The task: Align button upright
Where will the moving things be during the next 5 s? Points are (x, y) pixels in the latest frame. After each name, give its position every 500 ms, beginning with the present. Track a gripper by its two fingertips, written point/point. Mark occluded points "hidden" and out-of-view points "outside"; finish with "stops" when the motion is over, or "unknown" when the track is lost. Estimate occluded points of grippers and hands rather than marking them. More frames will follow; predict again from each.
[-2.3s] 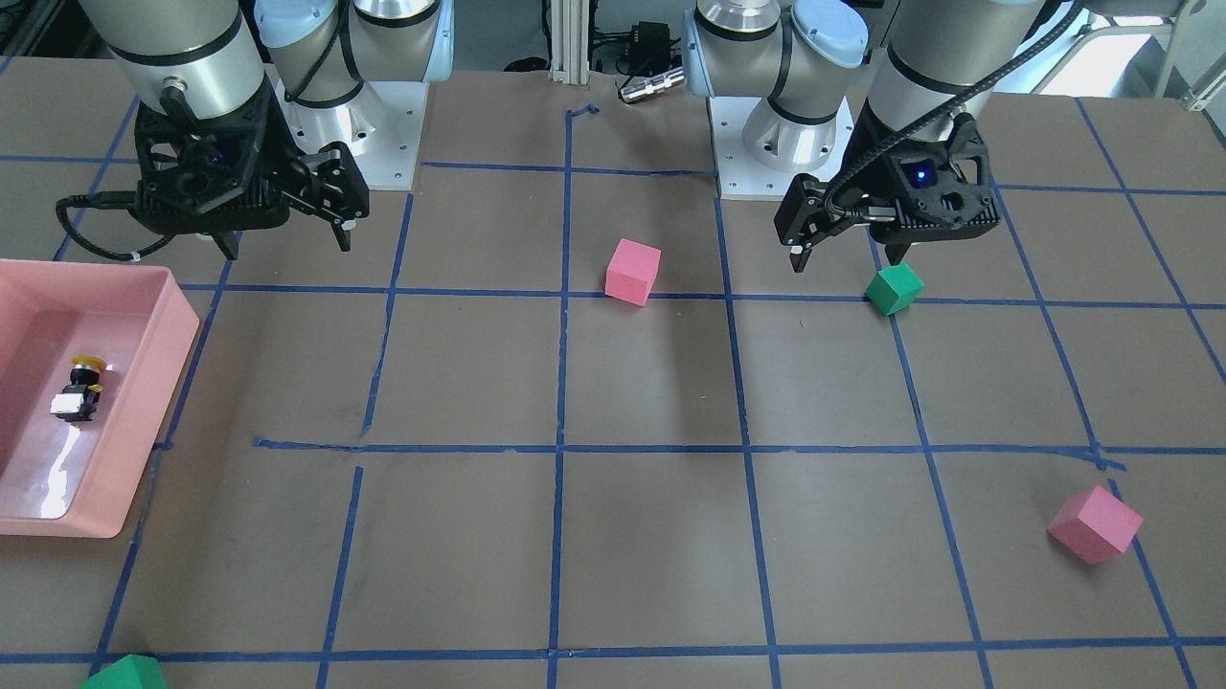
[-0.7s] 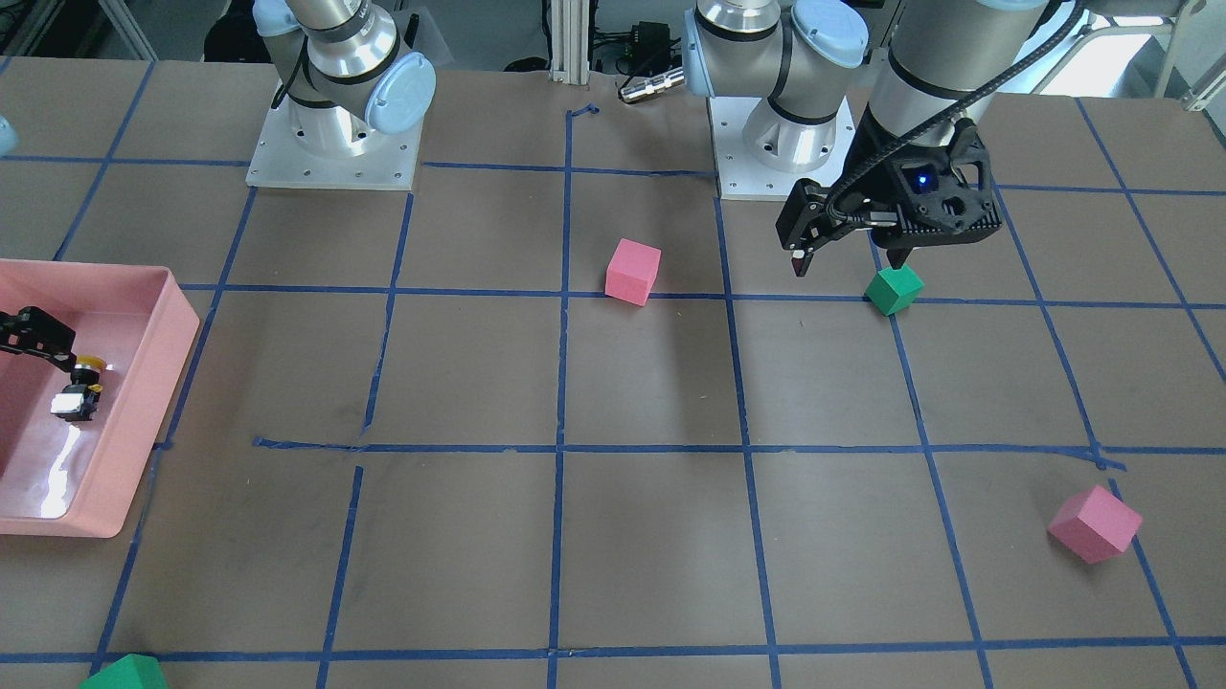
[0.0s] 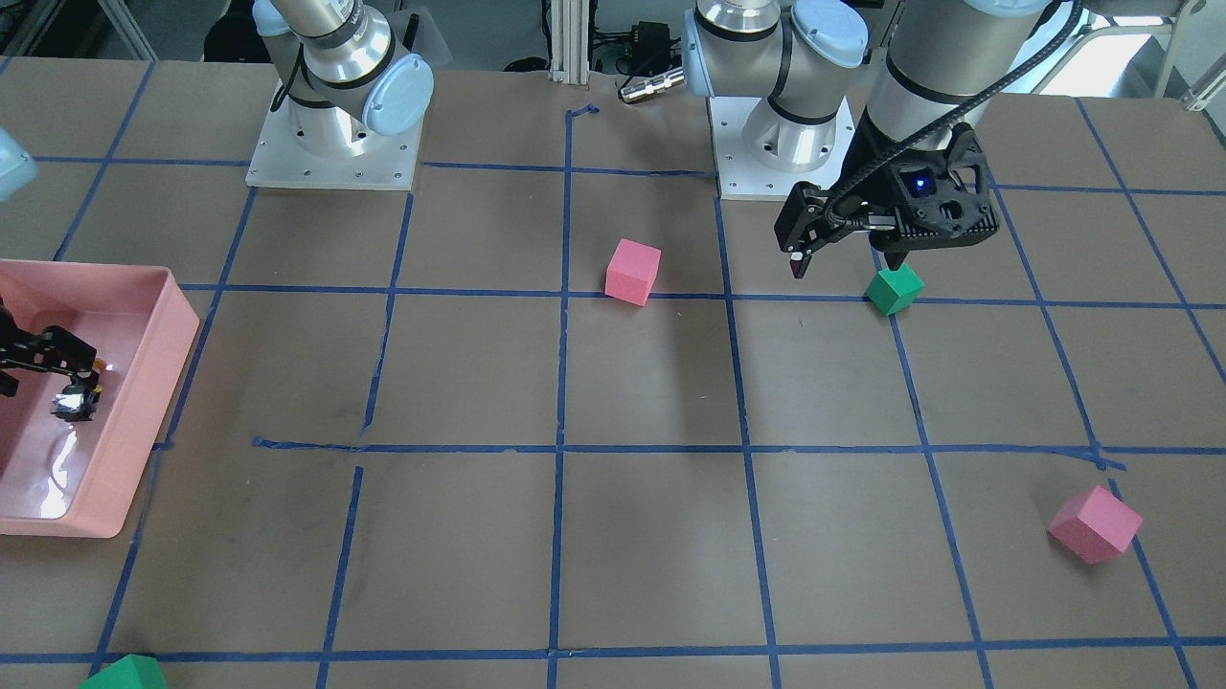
yellow-capped black push button: (79, 389) (79, 389) (79, 389) (79, 389) (79, 389) (75, 389) (58, 386) (61, 387) (174, 413) (287, 439) hidden
robot's right gripper: (94, 382)/(21, 388) (103, 381)/(31, 386) (117, 381)/(48, 385) (119, 388)/(51, 390) (125, 389)/(57, 391) (113, 392)/(80, 393) (105, 393)/(72, 394) (74, 380)/(39, 381) (64, 396)/(20, 399) (314, 427)/(271, 428) (526, 460)/(488, 461)

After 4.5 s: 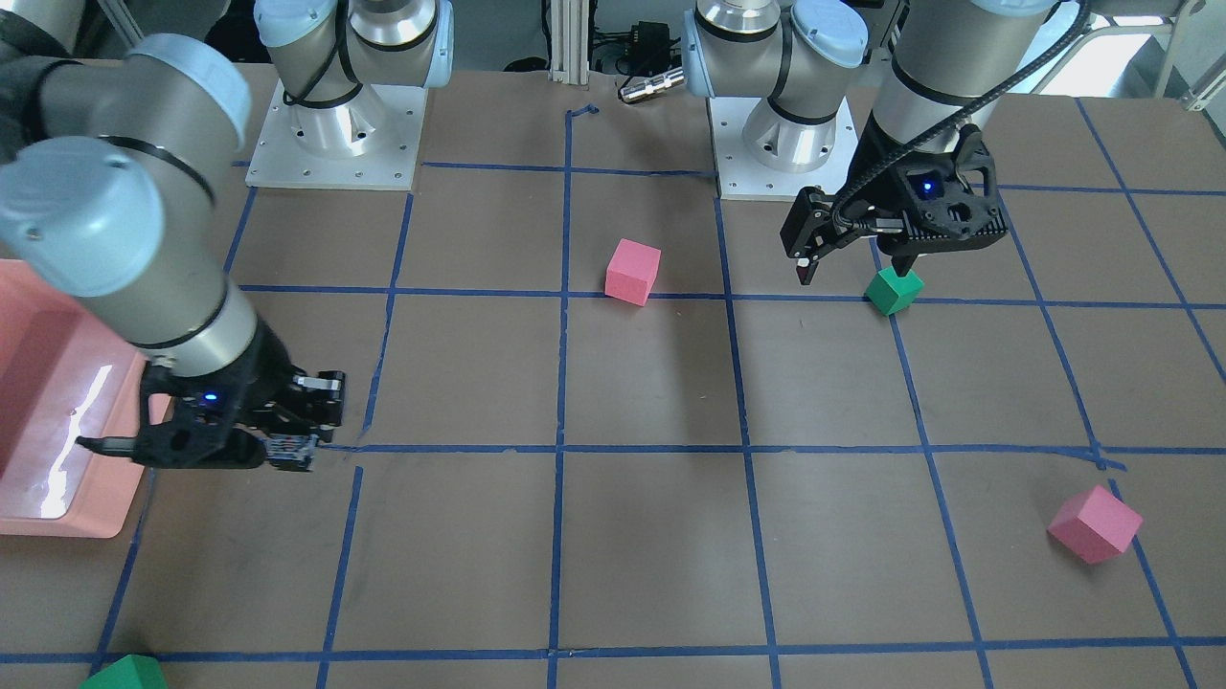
yellow-capped black push button: (291, 440) hidden hidden hidden hidden hidden (565, 455) stops
robot's left gripper: (892, 270)/(805, 279) (894, 271)/(807, 281) (894, 272)/(808, 281) (895, 272)/(808, 281) (896, 272)/(809, 281) (895, 273)/(809, 282) (894, 273)/(809, 282) (858, 320)/(776, 324) (763, 382)/(687, 382) (670, 413)/(598, 413) (626, 432)/(558, 431)
robot's right gripper: (325, 428)/(283, 429) (531, 460)/(494, 462) (586, 467)/(552, 471) (583, 458)/(551, 462) (589, 450)/(551, 456) (587, 431)/(516, 456) (420, 388)/(329, 404) (350, 250)/(250, 259) (338, 215)/(235, 224) stops

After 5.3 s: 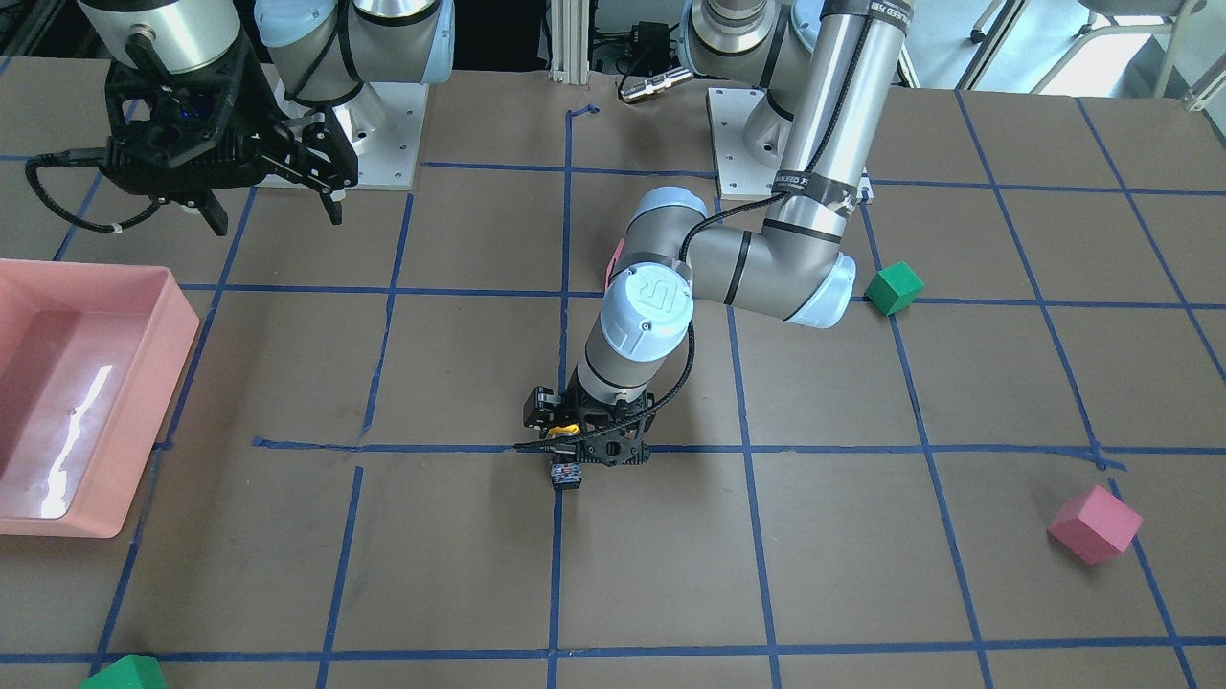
yellow-capped black push button: (565, 455) (567, 455) (568, 454) (565, 446) (558, 433) (551, 420) (554, 415) (559, 412) stops
robot's left gripper: (611, 434)/(546, 432) (596, 432)/(536, 429) (578, 433)/(549, 431) (579, 416)/(550, 421) (566, 392)/(544, 410) (539, 387)/(528, 413) (550, 385)/(544, 411) (554, 378)/(549, 407) (549, 382)/(546, 413) stops

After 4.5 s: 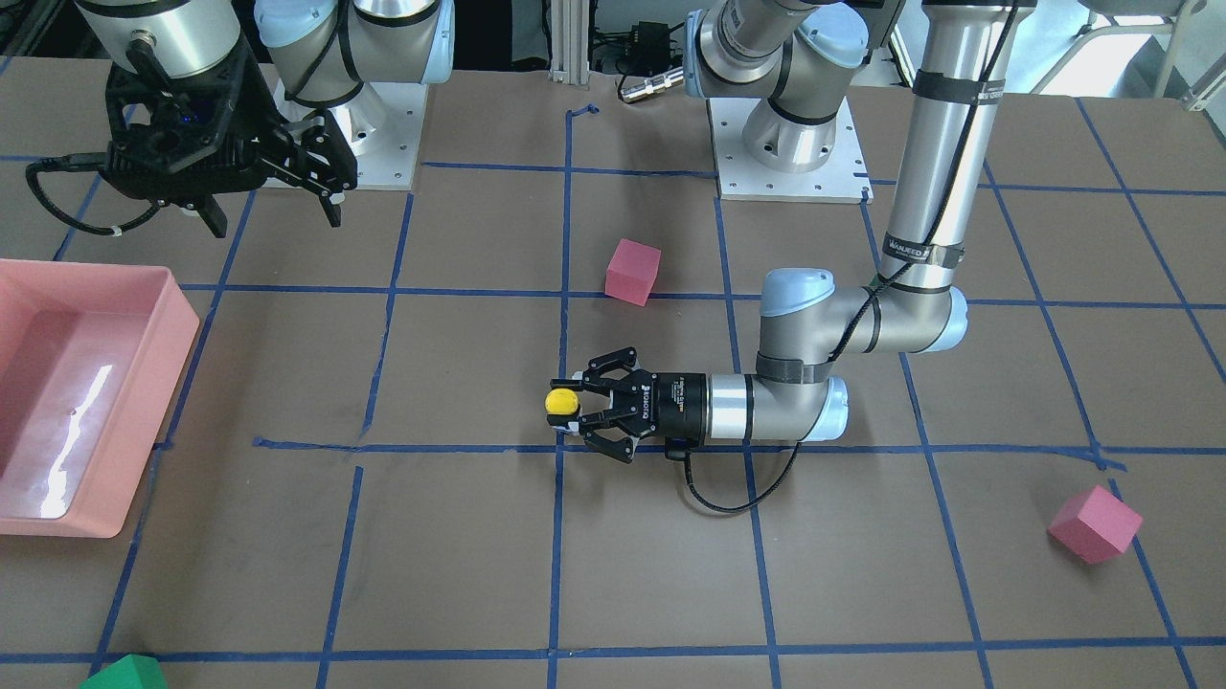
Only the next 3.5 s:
robot's left gripper: (549, 386)/(546, 416) (550, 387)/(547, 417) (561, 369)/(554, 426) (597, 377)/(588, 450) (686, 389)/(670, 457) (860, 355)/(799, 387) (931, 258)/(852, 281) (938, 252)/(860, 276)

